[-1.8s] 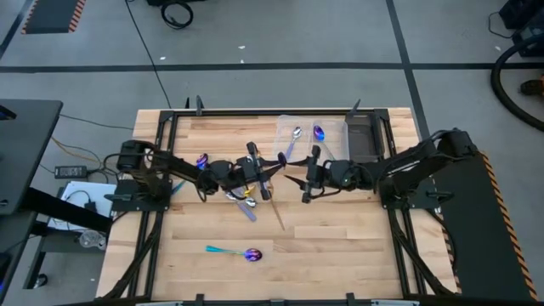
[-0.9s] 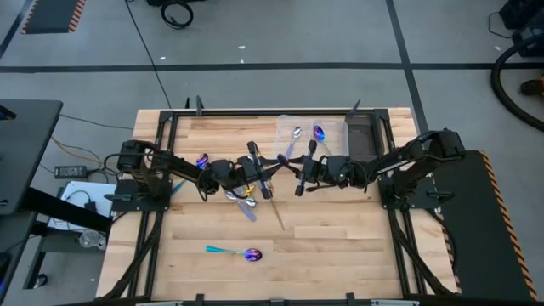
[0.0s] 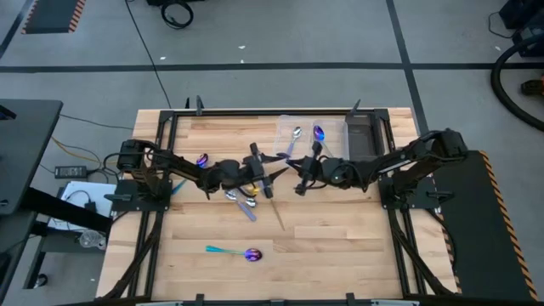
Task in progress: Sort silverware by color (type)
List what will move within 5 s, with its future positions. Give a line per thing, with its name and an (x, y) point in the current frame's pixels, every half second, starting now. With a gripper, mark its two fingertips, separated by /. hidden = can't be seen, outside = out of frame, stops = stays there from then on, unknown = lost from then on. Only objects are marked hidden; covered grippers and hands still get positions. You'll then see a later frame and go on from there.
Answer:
iridescent spoon: (286, 167) (304, 157) (314, 146) (324, 137) (328, 137) (329, 140) stops
robot's left gripper: (285, 158)/(288, 168) (273, 165)/(275, 175) (260, 171)/(262, 180) (256, 173)/(258, 182) (254, 172)/(255, 181) (253, 172)/(255, 181) (252, 172)/(254, 181) (240, 171)/(243, 179) (220, 169)/(225, 176) (200, 169)/(204, 175) (197, 167)/(201, 172)
robot's right gripper: (287, 161)/(287, 161) (302, 156)/(302, 156) (315, 152)/(315, 152) (324, 142)/(325, 142) (333, 147)/(333, 146) (336, 151)/(337, 151) (328, 145)/(332, 142) (307, 137)/(309, 132) (293, 153)/(294, 148) (290, 170)/(291, 165) (284, 181)/(285, 176)

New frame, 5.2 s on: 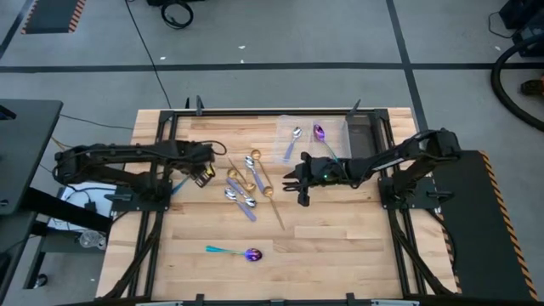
iridescent spoon: (190, 173) (190, 173) (190, 173) (191, 175) (194, 173) (211, 166) (235, 159) (244, 161) (251, 166) (261, 167) (267, 160)
robot's left gripper: (193, 165)/(198, 170) (189, 169)/(195, 173) (189, 173)/(194, 177) (194, 177)/(196, 179) (195, 171)/(195, 171) (214, 163)/(214, 163) (242, 157)/(243, 157) (246, 152)/(246, 153) (254, 155)/(254, 156) (270, 158)/(270, 158) (277, 147)/(277, 148)
robot's right gripper: (283, 184)/(283, 179) (281, 188)/(281, 182) (281, 192)/(280, 186) (281, 193)/(280, 187) (281, 193)/(280, 187) (281, 188)/(282, 183) (282, 173)/(283, 168) (288, 166)/(290, 162) (288, 160)/(290, 156) (283, 161)/(285, 156) (278, 160)/(280, 150)

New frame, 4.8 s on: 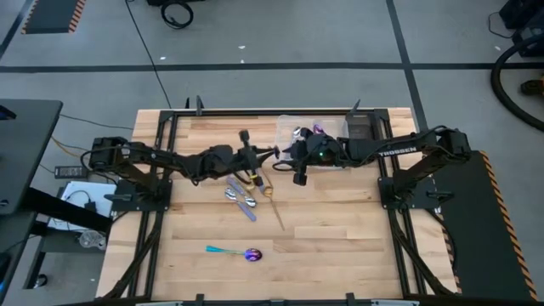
iridescent spoon: (265, 162) (269, 156) (274, 155) (274, 155) (275, 156) (285, 152) (297, 146) (316, 141) (329, 139) (328, 143) (327, 144)
robot's left gripper: (275, 149)/(275, 150) (278, 147)/(278, 148) (282, 148)/(282, 149) (282, 149)/(282, 150) (284, 150)/(284, 152) (280, 143)/(284, 154) (270, 144)/(275, 154) (266, 161)/(270, 170) (265, 168)/(268, 178) (255, 172)/(259, 181) (252, 174)/(256, 183)
robot's right gripper: (281, 161)/(283, 152) (277, 161)/(279, 150) (279, 157)/(282, 146) (277, 153)/(279, 146) (278, 149)/(278, 148) (282, 147)/(282, 147) (292, 142)/(292, 142) (322, 134)/(322, 134) (334, 144)/(334, 144) (333, 151)/(335, 150) (324, 143)/(328, 140)

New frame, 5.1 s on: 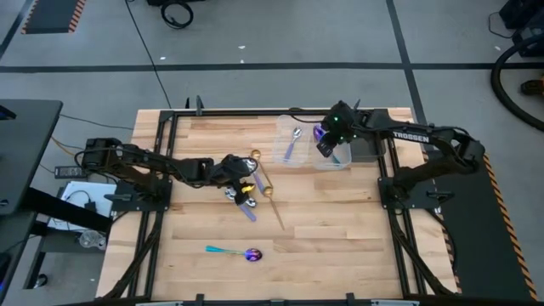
silver spoon with lavender handle: (241, 193) (241, 193) (241, 193) (241, 193) (241, 193) (241, 193) (242, 193) (244, 191) (252, 185) (260, 178) (268, 171)
robot's left gripper: (250, 176)/(254, 185) (240, 179)/(244, 189) (237, 180)/(241, 190) (248, 197)/(247, 206) (254, 202)/(253, 211) (253, 201)/(252, 209) (252, 204)/(252, 205) (263, 200)/(263, 201) (278, 191)/(278, 191) (285, 186)/(285, 187) (285, 176)/(285, 176)
robot's right gripper: (319, 142)/(322, 139) (298, 156)/(299, 151) (295, 171)/(296, 166) (295, 176)/(296, 170) (294, 174)/(296, 168) (294, 174)/(296, 168) (294, 175)/(296, 169) (296, 175)/(298, 169) (305, 169)/(307, 164) (309, 166)/(312, 160) (316, 162)/(318, 157)

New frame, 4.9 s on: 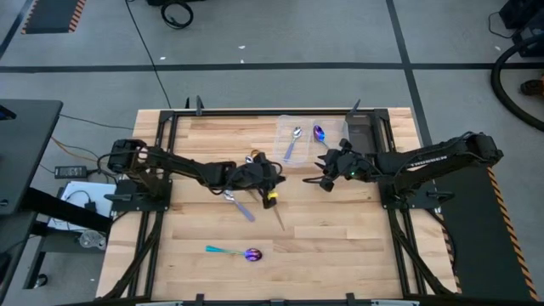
silver spoon with lavender handle: (266, 173) (273, 162) (281, 150) (288, 139) (286, 143) stops
robot's left gripper: (285, 179)/(285, 179) (288, 157)/(288, 157) (295, 136)/(295, 136) (301, 129)/(301, 129) (296, 135)/(297, 135) (291, 134)/(297, 141) (279, 159)/(281, 168) (269, 184)/(270, 193) (266, 191)/(265, 201) (257, 193)/(256, 203) (243, 187)/(243, 197)
robot's right gripper: (315, 163)/(318, 158) (316, 160)/(319, 155) (321, 159)/(324, 154) (319, 160)/(322, 155) (319, 161)/(322, 155) (318, 161)/(321, 156) (318, 164)/(321, 159) (316, 168)/(318, 163) (307, 179)/(309, 173) (297, 186)/(299, 180) (286, 195)/(288, 189)

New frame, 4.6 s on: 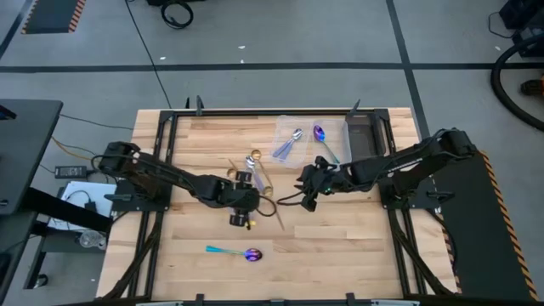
robot's left gripper: (254, 193)/(253, 203) (241, 186)/(241, 196) (236, 186)/(237, 196) (238, 186)/(239, 196) (236, 186)/(237, 196) (230, 188)/(232, 198) stops
robot's right gripper: (295, 187)/(297, 181) (284, 196)/(286, 190) (282, 203)/(286, 195) (283, 202)/(287, 193) (276, 201)/(280, 193) (270, 202)/(274, 194) (268, 199)/(273, 191) (266, 202)/(271, 194) (268, 205)/(273, 198) (273, 208)/(276, 203) (282, 204)/(282, 203)

